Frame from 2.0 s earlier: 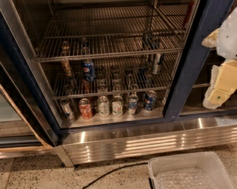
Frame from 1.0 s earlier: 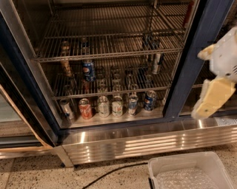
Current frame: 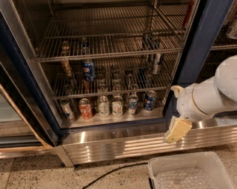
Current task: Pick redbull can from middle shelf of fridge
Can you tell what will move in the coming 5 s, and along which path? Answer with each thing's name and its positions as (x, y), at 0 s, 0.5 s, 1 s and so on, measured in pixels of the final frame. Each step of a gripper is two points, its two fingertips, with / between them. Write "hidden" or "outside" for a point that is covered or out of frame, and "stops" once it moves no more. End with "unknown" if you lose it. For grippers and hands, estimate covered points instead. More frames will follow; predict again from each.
robot gripper with yellow fingers: (166, 141)/(171, 88) (162, 139)/(171, 87) (155, 132)/(169, 85) (152, 126)/(170, 81) (150, 121)/(169, 80) (148, 118)/(169, 78) (146, 114)/(171, 76) (144, 108)/(172, 73) (143, 104)/(171, 71) (140, 101)/(169, 70) (136, 97)/(167, 71)

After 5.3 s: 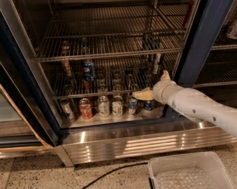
robot gripper with yellow fingers: (133, 94)/(165, 71) (135, 89)/(166, 71) (139, 84)/(168, 69) (140, 81)/(171, 68) (141, 80)/(171, 67) (141, 79)/(170, 67) (142, 78)/(169, 67) (142, 78)/(167, 67) (141, 73)/(164, 63) (140, 68)/(164, 59) (143, 64)/(168, 57)

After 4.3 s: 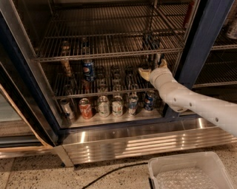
robot gripper with yellow fingers: (139, 69)/(163, 60) (142, 65)/(167, 58) (145, 63)/(170, 57) (147, 63)/(171, 57) (146, 61)/(169, 56) (145, 60)/(168, 55) (145, 60)/(169, 56) (145, 60)/(168, 57) (146, 60)/(166, 57) (148, 59)/(164, 57) (149, 59)/(163, 57)

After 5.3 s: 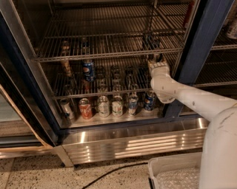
silver and blue Red Bull can: (156, 61) (156, 61) (157, 61) (157, 63) (157, 66) (157, 70) (157, 75) (154, 75) (152, 76) (150, 77) (148, 78)
robot gripper with yellow fingers: (149, 59)/(163, 57) (149, 59)/(164, 56) (150, 58)/(165, 56) (149, 59)/(165, 57) (149, 64)/(164, 61) (148, 69)/(164, 65) (147, 75)/(163, 69) (145, 76)/(160, 70) (142, 77)/(157, 70) (140, 78)/(155, 71) (138, 80)/(153, 72)

